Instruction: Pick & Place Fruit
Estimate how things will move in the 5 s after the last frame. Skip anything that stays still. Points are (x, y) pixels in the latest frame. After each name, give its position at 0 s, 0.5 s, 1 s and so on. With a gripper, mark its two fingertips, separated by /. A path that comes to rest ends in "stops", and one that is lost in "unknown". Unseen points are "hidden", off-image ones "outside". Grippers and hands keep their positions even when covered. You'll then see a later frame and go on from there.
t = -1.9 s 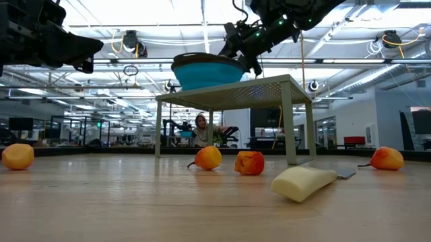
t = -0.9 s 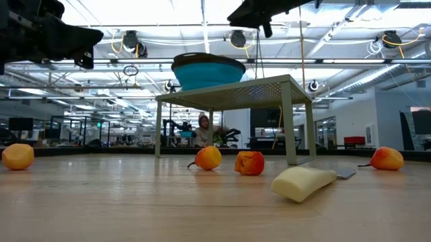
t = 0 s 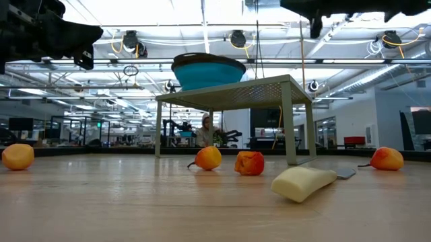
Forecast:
robot's right gripper: (280, 9)/(280, 9) (290, 24)/(290, 25) (311, 3)/(311, 3) (362, 35)/(362, 35) outside outside outside outside outside outside outside

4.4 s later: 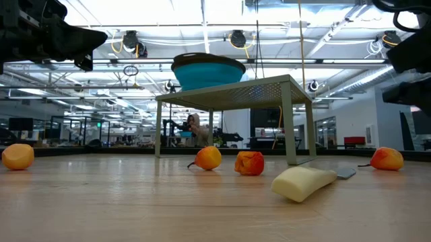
robot's right gripper: outside outside outside outside outside outside outside/(421, 109) (365, 37)/(355, 50) outside outside outside

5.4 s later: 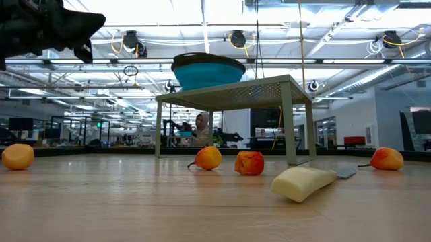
robot's left gripper: (105, 18)/(103, 17) (109, 20)/(108, 19) (106, 9)/(105, 7) (116, 10)/(115, 8) outside outside outside outside outside outside outside
robot's right gripper: outside outside outside (249, 0)/(251, 2) (247, 3)/(249, 9) outside/(247, 7) outside/(247, 7) outside/(247, 3) outside stops

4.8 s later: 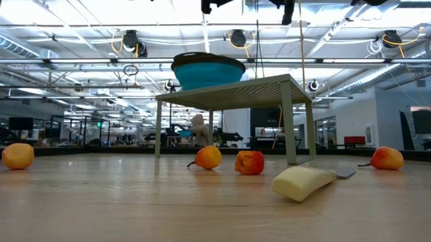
red-orange pear: hidden hidden hidden hidden hidden hidden hidden hidden hidden (220, 9) (213, 26)
robot's left gripper: outside outside outside outside outside outside outside outside outside (217, 8)/(217, 8) (205, 29)/(205, 29)
robot's right gripper: outside outside outside outside outside outside outside outside/(249, 1) outside/(249, 7) outside/(249, 13) (245, 7)/(248, 17)

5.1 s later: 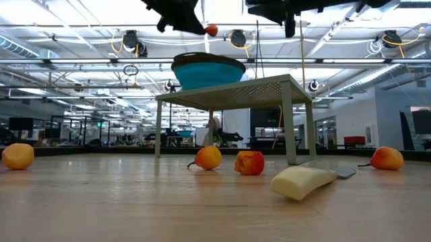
red-orange pear: (211, 30) (206, 43) (201, 42) (197, 39) hidden hidden hidden hidden hidden hidden hidden
robot's left gripper: (205, 33)/(205, 33) (200, 47)/(200, 47) (193, 41)/(193, 41) (191, 43)/(191, 43) (197, 58)/(197, 58) (196, 75)/(196, 75) (189, 76)/(189, 76) (188, 77)/(188, 77) (189, 76)/(189, 76) (189, 76)/(192, 75) (187, 61)/(191, 59)
robot's right gripper: (246, 10)/(248, 17) (250, 15)/(250, 15) (277, 10)/(277, 10) (292, 16)/(292, 16) (294, 20)/(294, 20) (294, 22)/(294, 23) stops

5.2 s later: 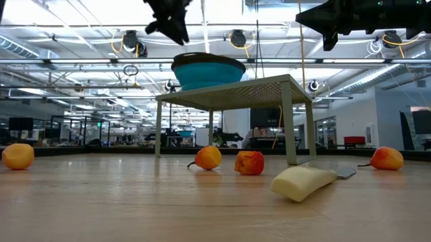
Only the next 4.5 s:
robot's left gripper: (183, 46)/(187, 42) (164, 33)/(168, 30) (144, 33)/(149, 29) (135, 24)/(141, 20) (124, 25)/(132, 21) (97, 55)/(107, 52) (85, 69)/(100, 63) (25, 91)/(61, 87) (8, 132)/(57, 129) outside/(45, 149)

